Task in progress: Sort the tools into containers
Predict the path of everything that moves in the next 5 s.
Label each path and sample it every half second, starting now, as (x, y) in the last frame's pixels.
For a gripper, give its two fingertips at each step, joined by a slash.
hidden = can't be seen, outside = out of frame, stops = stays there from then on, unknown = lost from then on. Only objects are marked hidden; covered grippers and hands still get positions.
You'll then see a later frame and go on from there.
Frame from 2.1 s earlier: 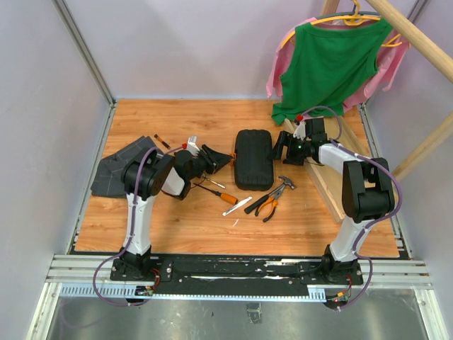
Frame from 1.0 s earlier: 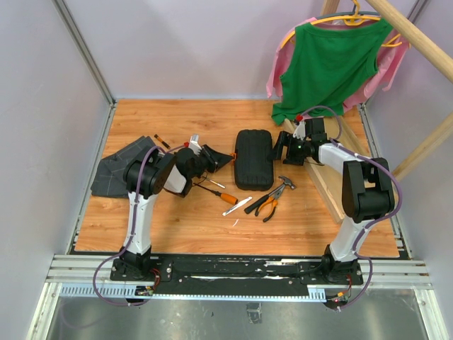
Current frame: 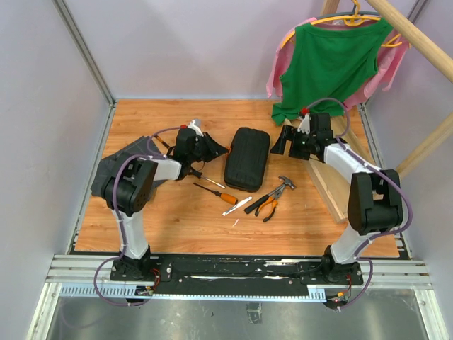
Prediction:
black plastic tool case: (247, 159) (241, 158) (238, 157) (237, 156) (240, 159) (244, 163) (247, 167) (250, 168) stops
robot's left gripper: (226, 151)/(227, 150) (221, 147)/(223, 147) (219, 143)/(221, 142) (231, 137)/(233, 137) (253, 144)/(255, 144) (265, 150)/(277, 152) (245, 153)/(258, 155) (205, 157)/(220, 156) (200, 147)/(216, 148) (197, 153)/(213, 156) (196, 154)/(212, 156)
robot's right gripper: (271, 151)/(288, 155) (272, 156)/(289, 160) (272, 160)/(289, 164) (269, 164)/(287, 167) (271, 165)/(290, 169) (278, 171)/(297, 177) (278, 169)/(297, 176) (294, 167)/(315, 175) (300, 173)/(323, 182) (292, 164)/(311, 173) (291, 166)/(302, 171)

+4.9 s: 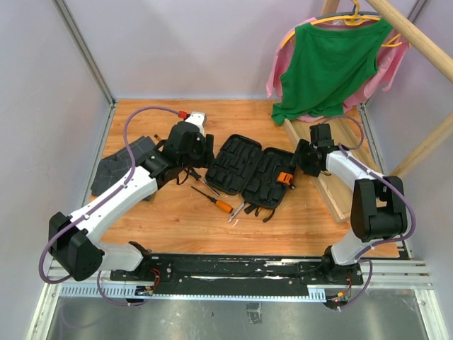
black plastic tool case: (251, 171) (251, 171) (251, 160) (248, 155) (245, 151) (245, 150) (245, 150) (245, 150) (245, 150) (244, 154) (244, 157)
robot's left gripper: (197, 153)/(213, 156) (193, 153)/(209, 155) (193, 153)/(208, 155) (191, 154)/(207, 156) (191, 154)/(207, 156) (191, 154)/(206, 156) (190, 156)/(205, 156) (183, 168)/(198, 166) (182, 169)/(197, 167) (181, 173)/(195, 171) (177, 171)/(193, 169)
robot's right gripper: (291, 166)/(304, 172) (293, 163)/(296, 164) (292, 147)/(294, 148) (285, 132)/(287, 133) (277, 123)/(287, 124) (268, 137)/(285, 134) (255, 150)/(271, 149) (236, 147)/(252, 145) (238, 155)/(249, 153) (238, 160)/(247, 157) (233, 151)/(249, 146)

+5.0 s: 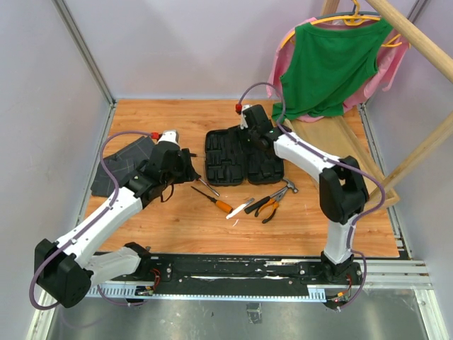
robot's left gripper: (177, 171)/(193, 170) (173, 167)/(196, 165) (175, 167)/(198, 166) (176, 184)/(198, 180) (180, 179)/(201, 174) (184, 166)/(204, 159) (178, 174)/(200, 168) (177, 177)/(199, 171) (170, 173)/(192, 166) (165, 162)/(187, 155) (162, 165)/(184, 158)
robot's right gripper: (233, 152)/(249, 147) (256, 157)/(279, 152) (275, 177)/(300, 177) (273, 191)/(297, 189) (267, 195)/(288, 189) (265, 192)/(286, 186) (263, 185)/(284, 179) (246, 183)/(267, 174) (231, 182)/(250, 173) (217, 192)/(232, 182) (214, 208)/(224, 197)

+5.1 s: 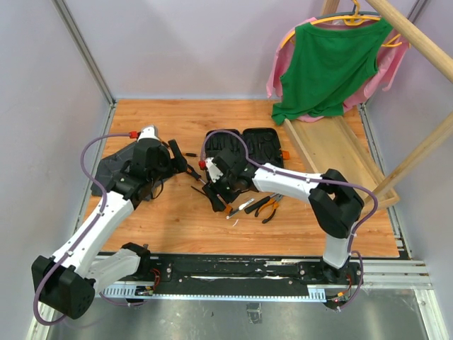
black-handled screwdriver: (200, 179) (200, 179) (200, 179) (200, 179) (200, 179) (201, 178) (201, 176) (203, 173) (218, 164) (240, 170) (249, 174)
orange-handled screwdriver: (212, 199) (212, 199) (212, 199) (212, 199) (212, 199) (211, 200) (208, 204) (205, 208) (202, 209) stops
robot's left gripper: (162, 167)/(185, 160) (164, 171)/(186, 163) (164, 173)/(186, 165) (141, 164)/(164, 154) (129, 170)/(153, 159) (128, 171)/(152, 159) (128, 172)/(152, 160) (128, 172)/(152, 160) (149, 165)/(172, 158) (199, 166)/(219, 171) (225, 176)/(241, 187)
robot's right gripper: (214, 210)/(224, 199) (219, 214)/(227, 205) (218, 213)/(227, 202) (191, 180)/(201, 170) (185, 176)/(194, 167) (184, 170)/(193, 161) (186, 168)/(191, 163) (186, 156)/(191, 151) (213, 152)/(219, 148) (251, 149)/(256, 148) (256, 154)/(259, 153)

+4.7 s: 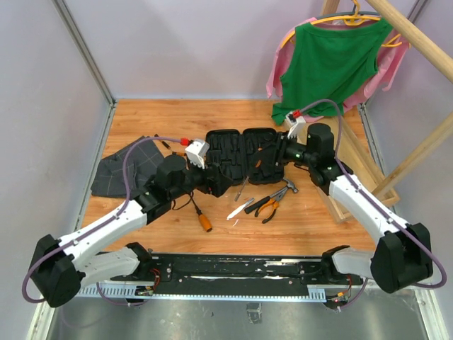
black-handled screwdriver: (249, 174) (248, 175) (247, 175) (246, 174) (243, 173) (240, 171) (239, 171) (241, 172) (241, 172) (241, 173) (247, 173)
robot's left gripper: (215, 172)/(233, 180) (233, 177)/(245, 189) (241, 186)/(246, 191) (243, 187)/(244, 188) (240, 185)/(241, 185) (238, 182)/(239, 183) (239, 183)/(239, 184) (240, 186)/(241, 186) (240, 186)/(241, 186) (238, 185)/(243, 188) (232, 179)/(243, 186)
robot's right gripper: (255, 154)/(259, 153) (255, 155)/(258, 154) (254, 153)/(256, 152) (253, 152)/(257, 151) (256, 149)/(265, 147) (251, 160)/(262, 157) (243, 160)/(253, 157) (240, 158)/(247, 156) (242, 155)/(248, 154) (243, 155)/(248, 154) (247, 158)/(252, 157)

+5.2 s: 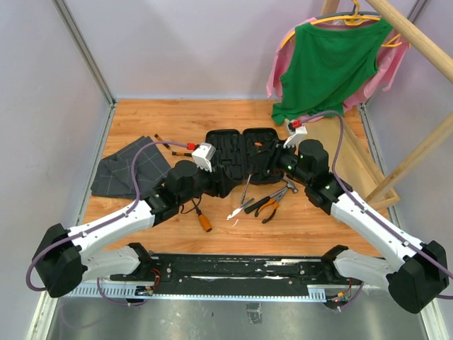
black-handled screwdriver: (251, 174) (253, 170) (248, 159) (238, 146) (233, 145) (236, 145) stops
robot's left gripper: (222, 176)/(236, 181) (199, 164)/(217, 164) (188, 159)/(208, 156) (182, 153)/(203, 148) (183, 150)/(206, 145) (180, 158)/(203, 153) (181, 162)/(203, 158) (181, 161)/(204, 156) (181, 161)/(203, 156) (183, 161)/(204, 156) (193, 163)/(207, 160)
robot's right gripper: (251, 156)/(257, 156) (251, 154)/(258, 153) (244, 145)/(251, 144) (237, 133)/(243, 132) (227, 128)/(233, 127) (231, 131)/(238, 130) (232, 135)/(238, 135) (232, 139)/(237, 139) (230, 138)/(240, 137) (234, 129)/(244, 128) (234, 136)/(242, 134)

